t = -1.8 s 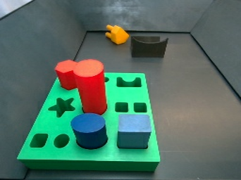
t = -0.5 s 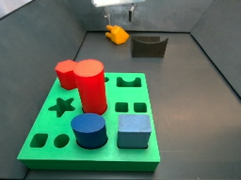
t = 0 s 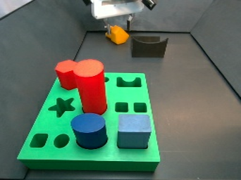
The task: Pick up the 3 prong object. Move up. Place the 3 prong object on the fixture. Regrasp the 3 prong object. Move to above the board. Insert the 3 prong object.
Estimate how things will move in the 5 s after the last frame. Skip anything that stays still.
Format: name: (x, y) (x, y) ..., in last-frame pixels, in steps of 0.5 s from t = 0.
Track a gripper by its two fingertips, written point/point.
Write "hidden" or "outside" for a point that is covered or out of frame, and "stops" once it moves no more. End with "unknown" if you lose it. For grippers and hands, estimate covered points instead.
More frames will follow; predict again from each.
orange three-prong object: (117, 35) (117, 35) (117, 35) (117, 34) (117, 31) (117, 23) (118, 12) (118, 1) (125, 0) (133, 2) (141, 3)
gripper: (128, 31)/(111, 35) (128, 38)/(112, 43) (124, 40)/(117, 42) (124, 38)/(117, 40) (123, 37)/(116, 39) (124, 28)/(117, 30) (125, 17)/(117, 19) (125, 5)/(117, 7) outside/(120, 1) (141, 7)/(129, 7) (148, 9)/(137, 10)

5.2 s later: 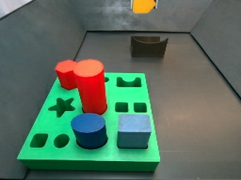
orange three-prong object: (143, 3) (146, 3) (149, 3) (150, 13) (149, 33) stops
gripper: (150, 9)/(138, 10) (160, 6)/(148, 7) (160, 5)/(148, 6) (158, 19)/(147, 19) (156, 39)/(146, 39) (156, 40)/(146, 40) (163, 39)/(140, 39) (168, 20)/(143, 19) (172, 6)/(145, 4) (173, 2)/outside (172, 2)/outside

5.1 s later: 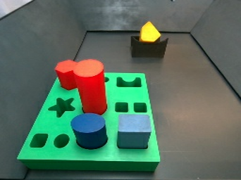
gripper: (171, 2)/outside outside outside outside outside outside outside outside outside outside (160, 3)/(134, 1)

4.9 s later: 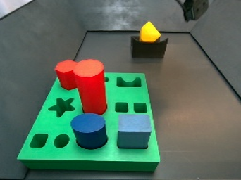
orange three-prong object: (149, 34) (149, 34) (149, 34) (149, 31) (150, 22) (151, 12) (152, 2) hidden hidden hidden hidden
gripper: (160, 0)/outside (159, 17)/(135, 16) (158, 32)/(136, 31) (157, 40)/(136, 40) (153, 35)/(143, 35) (157, 17)/(146, 17) (159, 1)/(147, 1) outside outside outside outside

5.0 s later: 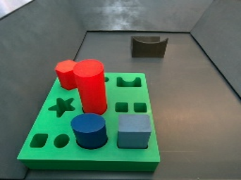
orange three-prong object: hidden hidden hidden hidden (107, 21) (103, 34) (100, 46) (100, 48) (99, 50) (99, 52) (99, 53)
gripper: outside outside outside outside (120, 23)/(101, 20) (113, 40)/(98, 36) (106, 52)/(98, 45) (101, 60)/(96, 51) (98, 62)/(93, 53) (97, 62)/(95, 53) (96, 63)/(94, 54)

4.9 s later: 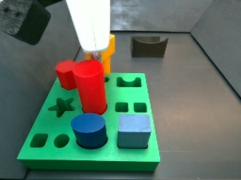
orange three-prong object: (99, 52) (98, 57) (99, 59) (99, 59) (98, 59) (96, 59) (95, 58) (94, 58) (95, 58) (96, 59) (99, 60)
gripper: (97, 62)/(95, 53) (95, 68)/(92, 59) (100, 69)/(96, 60) (98, 69)/(95, 60) (96, 69)/(94, 60) (95, 69)/(93, 60) (90, 68)/(89, 59) (87, 69)/(86, 59) (90, 68)/(89, 59) (87, 71)/(87, 61) (94, 70)/(92, 60)

